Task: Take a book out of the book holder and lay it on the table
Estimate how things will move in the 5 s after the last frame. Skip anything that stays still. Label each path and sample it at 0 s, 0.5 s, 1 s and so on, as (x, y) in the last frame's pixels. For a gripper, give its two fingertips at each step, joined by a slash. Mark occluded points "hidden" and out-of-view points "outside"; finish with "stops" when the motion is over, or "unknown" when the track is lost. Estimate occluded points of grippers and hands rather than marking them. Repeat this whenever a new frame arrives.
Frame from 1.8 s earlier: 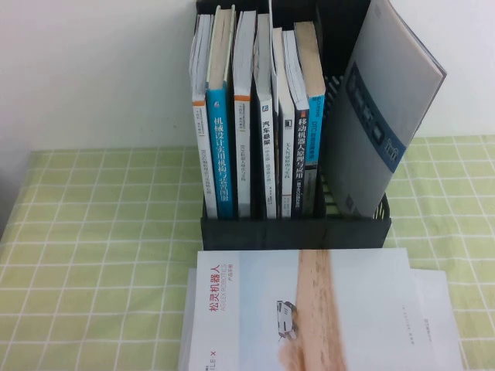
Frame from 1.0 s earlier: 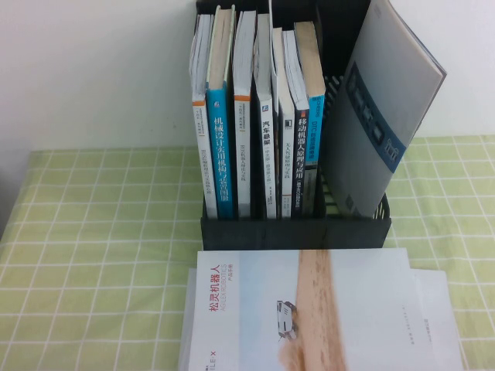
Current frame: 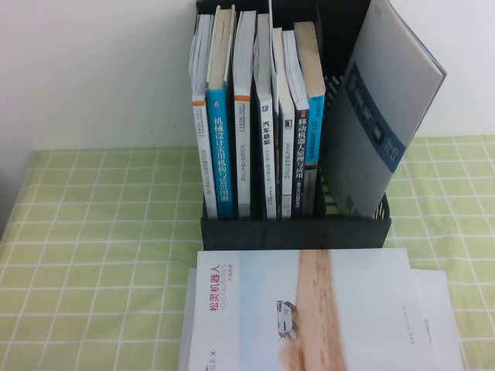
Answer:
robot's left gripper: outside outside outside outside outside outside outside outside outside outside (12, 247)/(12, 247)

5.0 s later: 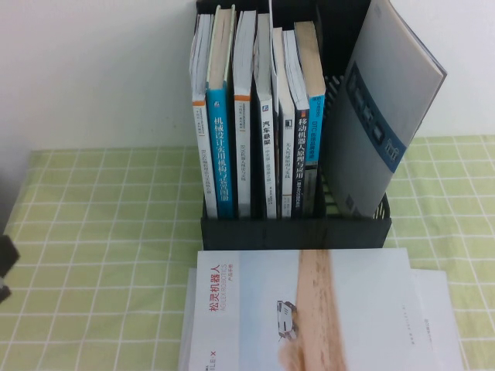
white booklet with blue stripe: (378, 110) (378, 110) (378, 110) (378, 110) (379, 110) (380, 110) (375, 111) (370, 105) (380, 91) (388, 133) (378, 199)
white book with bold black title: (265, 116) (265, 116) (265, 116) (281, 119) (288, 120) (288, 120) (288, 120) (285, 119) (272, 116) stops
thin white book: (285, 126) (285, 126) (285, 126) (303, 129) (312, 130) (312, 130) (312, 130) (309, 130) (295, 128) stops
black-spined book: (299, 122) (299, 122) (299, 122) (317, 126) (326, 128) (326, 128) (326, 128) (322, 127) (309, 124) stops
blue and grey book: (312, 112) (312, 112) (312, 112) (326, 116) (333, 117) (333, 117) (333, 117) (331, 116) (319, 112) stops
robot's left gripper: (12, 247)/(12, 247) (176, 195)/(176, 196) (320, 142)/(320, 142) (377, 119)/(377, 119) (384, 114)/(384, 114) (383, 111)/(383, 111) (384, 110)/(384, 110) (384, 111)/(384, 111) (376, 53)/(376, 53) (171, 27)/(171, 27) (90, 108)/(90, 109)
robot's right gripper: outside outside (489, 151)/(491, 151) (426, 123)/(441, 117) (422, 95)/(438, 90) (421, 106)/(437, 101) (394, 114)/(407, 110) (376, 102)/(376, 102) outside (472, 40)/(472, 39) (382, 201)/(383, 200)

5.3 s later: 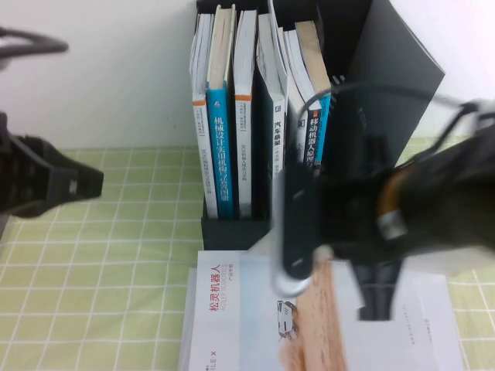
white booklet with blue stripe: (371, 238) (362, 283) (352, 328) (351, 330) stops
robot's left gripper: (102, 187)/(102, 187) (118, 203)/(119, 203) (118, 208)/(118, 208) (118, 208)/(118, 208) (62, 201)/(62, 201) (9, 309)/(9, 309) (38, 336)/(38, 336) (42, 331)/(42, 331) (31, 328)/(31, 328) outside outside
robot's right gripper: (325, 243)/(325, 242) (255, 352)/(254, 351) outside/(266, 336) outside (289, 243)/(289, 243) (378, 126)/(378, 126) outside outside outside stops

